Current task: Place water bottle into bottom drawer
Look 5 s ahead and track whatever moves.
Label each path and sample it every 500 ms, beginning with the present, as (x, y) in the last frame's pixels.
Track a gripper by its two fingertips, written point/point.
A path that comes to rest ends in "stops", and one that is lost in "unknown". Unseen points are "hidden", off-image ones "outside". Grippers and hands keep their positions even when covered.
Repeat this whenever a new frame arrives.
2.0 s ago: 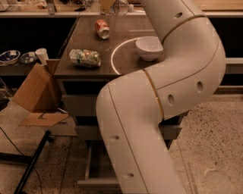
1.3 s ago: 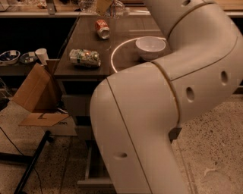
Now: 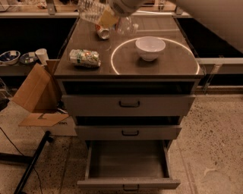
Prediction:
clear plastic water bottle: (107, 18) (113, 55) (116, 70) (118, 65) (121, 48) (121, 36) (121, 24) (119, 32) (119, 38) (119, 44) (120, 58)
robot gripper with yellow fingers: (100, 26)/(105, 13) (108, 63)/(112, 49) (112, 78)/(115, 65) (114, 73)/(117, 60) (118, 56)/(120, 42) (118, 44)/(120, 30) (118, 32)/(120, 17) (116, 40)/(118, 26) (114, 47)/(117, 32) (115, 52)/(117, 37) (116, 67)/(119, 52)

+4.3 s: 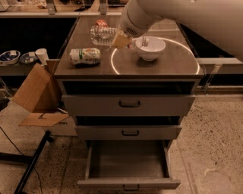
clear plastic water bottle: (118, 39) (120, 53) (121, 68) (122, 85) (125, 85) (129, 92) (130, 113) (130, 128) (129, 133) (127, 138) (123, 136)
robot gripper with yellow fingers: (114, 47)/(117, 33) (115, 62)/(118, 47) (117, 77)/(120, 62) (118, 94)/(121, 78) (121, 94)/(123, 78) (125, 100)/(126, 84) (128, 121)/(128, 104) (129, 136)/(128, 120) (126, 141)/(126, 125) (124, 145)/(124, 130) (120, 143)/(121, 129)

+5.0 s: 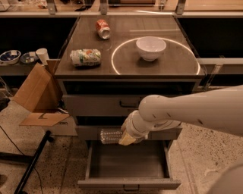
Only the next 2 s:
robot gripper with yellow fingers: (120, 143)/(121, 129) (119, 143)/(121, 129) (118, 143)/(120, 129) (118, 143)/(121, 127) (118, 143)/(123, 120)

